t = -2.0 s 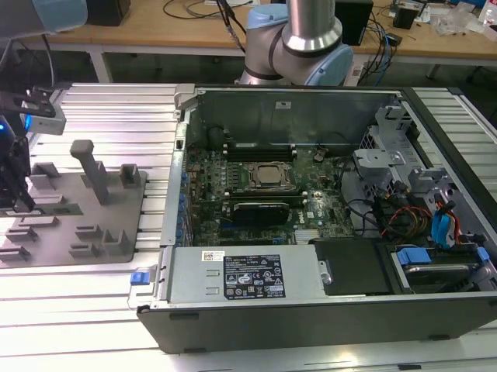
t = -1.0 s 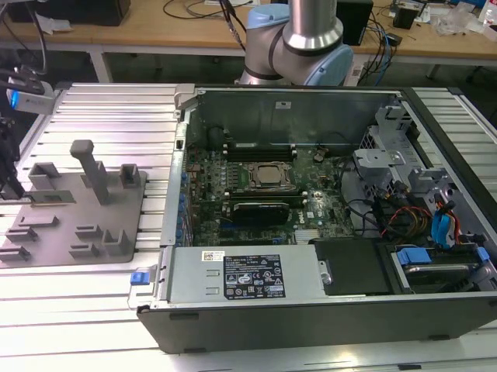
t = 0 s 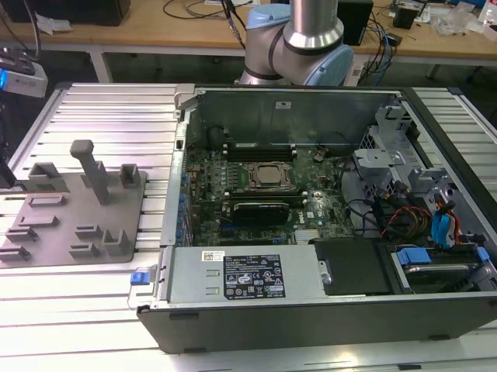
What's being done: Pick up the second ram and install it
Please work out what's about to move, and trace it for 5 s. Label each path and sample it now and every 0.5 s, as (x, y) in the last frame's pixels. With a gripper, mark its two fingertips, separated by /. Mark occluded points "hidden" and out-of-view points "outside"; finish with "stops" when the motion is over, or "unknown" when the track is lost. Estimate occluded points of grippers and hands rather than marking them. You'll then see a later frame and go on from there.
green RAM stick: (19, 186) (16, 181) (10, 173) (5, 165) (1, 158) (0, 148) (0, 140) (0, 128) (0, 112) (0, 96) (0, 80)
gripper: (15, 197)/(15, 197) (12, 192)/(12, 192) (8, 186)/(8, 186) (2, 177)/(2, 177) outside outside outside outside outside outside outside

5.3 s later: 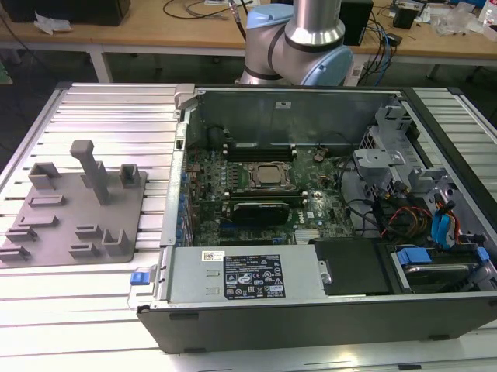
green RAM stick: (0, 70) (0, 70) (1, 71) (3, 71) (20, 71) (36, 71) (52, 72) (69, 72) (87, 73) (116, 74) (147, 76)
gripper: outside outside outside (8, 92)/(8, 92) (21, 92)/(21, 92) (40, 92)/(40, 92) (58, 92)/(58, 92) (73, 92)/(73, 92) (91, 92)/(91, 92) (117, 93)/(117, 93) (142, 94)/(142, 94)

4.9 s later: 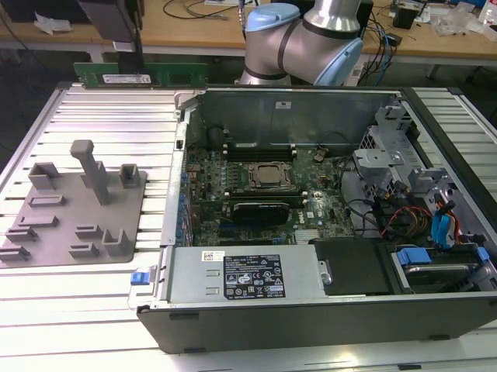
green RAM stick: (142, 76) (164, 78) (182, 79) (196, 81) (222, 89) (248, 97) (257, 107) (267, 117) (276, 126) (280, 132) (284, 139)
gripper: (138, 94)/(138, 94) (161, 96)/(161, 96) (179, 97)/(179, 97) (195, 98)/(195, 98) (215, 102)/(215, 102) (237, 111)/(237, 111) (250, 122)/(250, 122) (261, 132)/(261, 132) (268, 137)/(268, 137) (276, 144)/(276, 144) (279, 150)/(279, 150)

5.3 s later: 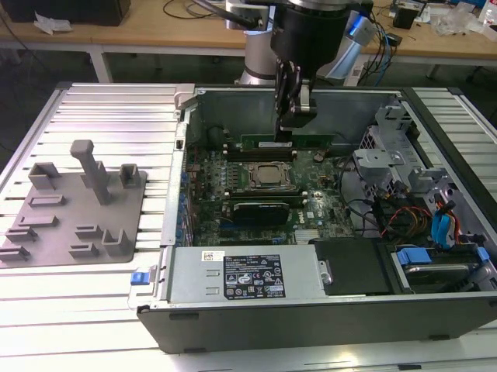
green RAM stick: (287, 143) (284, 146) (280, 150) (276, 153) (273, 157) (271, 160) (271, 160) (271, 161) (270, 163) (270, 168) (269, 173)
gripper: (278, 151)/(278, 151) (275, 154)/(275, 154) (274, 156)/(274, 156) (269, 161)/(269, 161) (263, 165)/(263, 165) (263, 167)/(263, 167) (263, 167)/(263, 167) (263, 167)/(263, 167) (263, 170)/(263, 170) (261, 177)/(261, 177) (261, 183)/(261, 183)

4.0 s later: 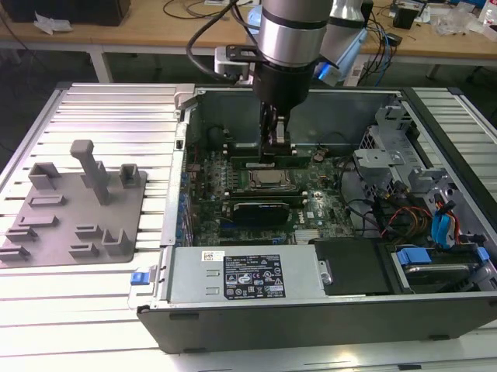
green RAM stick: (270, 163) (270, 168) (269, 173) (268, 179) (267, 184) (267, 186) stops
gripper: (263, 170)/(263, 170) (261, 177)/(261, 177) (261, 183)/(261, 183) (260, 187)/(260, 187) (260, 191)/(260, 191) (260, 193)/(260, 193) stops

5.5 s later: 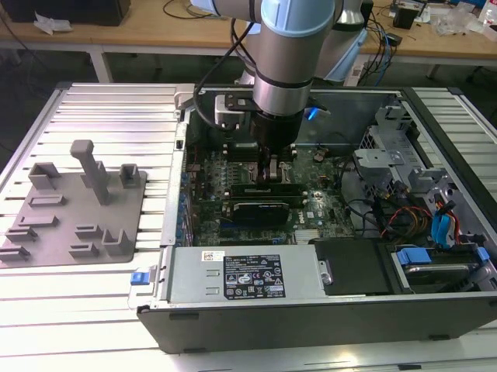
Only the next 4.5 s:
gripper: (260, 195)/(260, 195) (260, 196)/(260, 196) (260, 198)/(260, 198) (259, 198)/(259, 198) (259, 197)/(260, 200) (260, 190)/(260, 193) (264, 187)/(265, 191) (269, 188)/(269, 190) stops

